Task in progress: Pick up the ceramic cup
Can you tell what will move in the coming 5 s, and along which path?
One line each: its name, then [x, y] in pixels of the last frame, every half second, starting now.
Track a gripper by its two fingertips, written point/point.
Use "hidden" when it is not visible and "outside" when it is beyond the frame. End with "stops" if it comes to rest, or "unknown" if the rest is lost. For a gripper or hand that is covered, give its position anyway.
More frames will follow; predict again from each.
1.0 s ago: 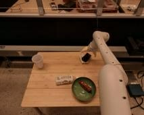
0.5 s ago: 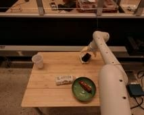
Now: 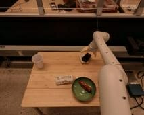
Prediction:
robot's right gripper: [92, 56]/[80, 53] [92, 56]/[80, 53] [92, 56]/[80, 53] [91, 56]/[80, 53] [81, 48]/[68, 47] [71, 45]/[57, 45] [62, 44]/[49, 46] [50, 47]/[36, 50] [46, 50]/[32, 53] [43, 53]/[27, 54] [43, 54]/[26, 56]

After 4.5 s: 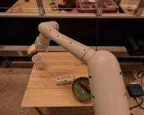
robot's right gripper: [43, 53]/[27, 54] [43, 54]/[26, 56] [46, 53]/[30, 55] [50, 52]/[35, 53] [52, 52]/[39, 53] [51, 54]/[37, 55] [44, 55]/[30, 57] [47, 56]/[33, 57] [50, 57]/[37, 58] [43, 58]/[37, 59] [39, 59]/[38, 59]

